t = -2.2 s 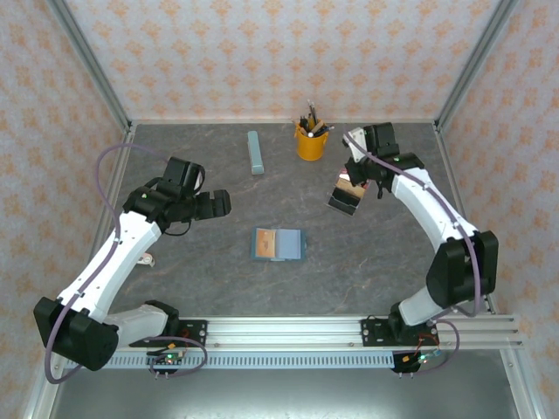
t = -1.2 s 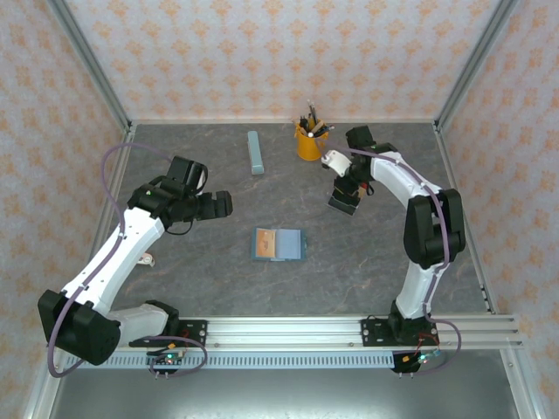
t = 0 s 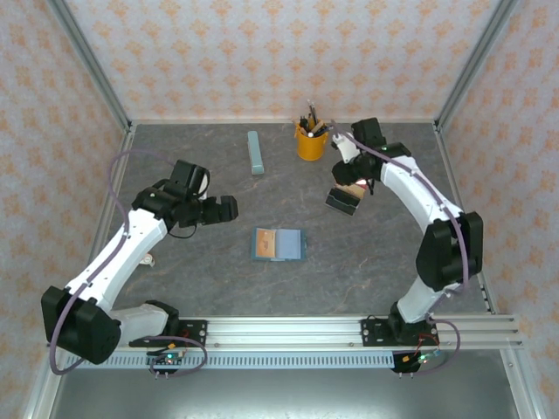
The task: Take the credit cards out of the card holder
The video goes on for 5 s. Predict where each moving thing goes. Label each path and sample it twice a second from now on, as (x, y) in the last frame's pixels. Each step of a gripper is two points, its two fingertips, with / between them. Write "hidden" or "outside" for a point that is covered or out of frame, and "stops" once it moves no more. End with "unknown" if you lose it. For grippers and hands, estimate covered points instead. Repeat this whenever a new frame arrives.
robot's left gripper: (201, 216)/(232, 211) (233, 229)/(251, 222) (254, 238)/(260, 235) (253, 240)/(255, 240) (253, 242)/(253, 241) (253, 238)/(253, 238) (255, 238)/(256, 238) (254, 241)/(255, 241) (254, 241)/(254, 241) (254, 241)/(255, 241) (259, 239)/(260, 239)
robot's right gripper: (338, 176)/(345, 172) (290, 217)/(300, 218) (276, 233)/(282, 235) (272, 234)/(277, 236) (273, 236)/(277, 238) (272, 237)/(277, 238) (272, 237)/(276, 238) (271, 238)/(275, 239) (274, 239)/(274, 239) (281, 239)/(281, 239) (281, 239)/(281, 239)

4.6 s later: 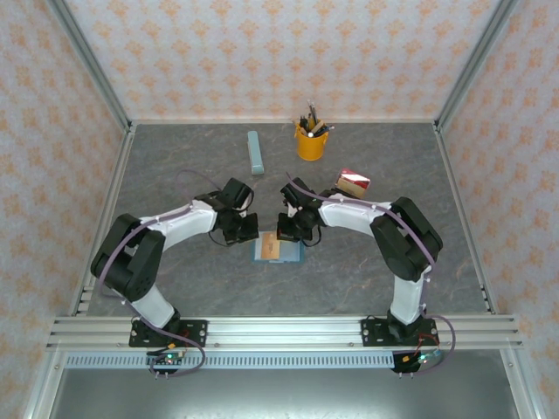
orange credit card: (270, 245) (270, 245) (270, 245) (270, 243) (278, 238) (280, 221) (278, 199) (280, 191) (293, 183) (344, 184) (351, 185)
robot's left gripper: (255, 237)/(255, 237) (259, 243)/(259, 243) (259, 243)/(259, 243) (259, 242)/(259, 242) (254, 238)/(262, 236) (259, 224)/(272, 213) (273, 201)/(277, 196) (274, 191)/(274, 191) (249, 196)/(262, 186) (209, 215)/(238, 205) (208, 216)/(237, 208)
robot's right gripper: (281, 239)/(281, 239) (281, 239)/(281, 239) (275, 239)/(278, 240) (276, 238)/(277, 238) (287, 230)/(287, 230) (291, 211)/(291, 211) (287, 192)/(287, 192) (281, 184)/(283, 186) (300, 175)/(300, 175) (351, 166)/(351, 166) (350, 179)/(350, 179)

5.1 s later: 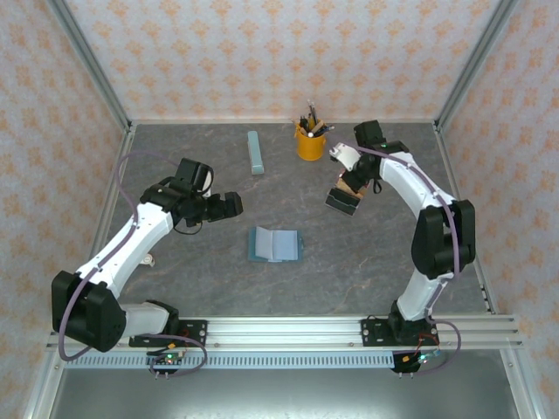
blue card holder: (275, 245) (275, 245) (275, 245) (275, 245) (276, 245) (275, 244) (251, 233) (245, 231) stops
robot's left gripper: (208, 216)/(237, 208) (210, 217)/(239, 210) (214, 218)/(242, 210) (243, 226)/(259, 222) (262, 234)/(267, 232) (274, 232)/(274, 232) (246, 220)/(255, 217) (185, 199)/(216, 189) (145, 212)/(177, 201) (150, 207)/(182, 199) (163, 203)/(193, 198)
robot's right gripper: (350, 179)/(350, 179) (346, 179)/(347, 178) (345, 180)/(350, 174) (339, 181)/(349, 180) (326, 209)/(335, 211) (312, 217)/(319, 219) (334, 194)/(351, 201) (379, 181)/(410, 197) (392, 194)/(423, 208) (386, 195)/(417, 204) (377, 195)/(407, 202)

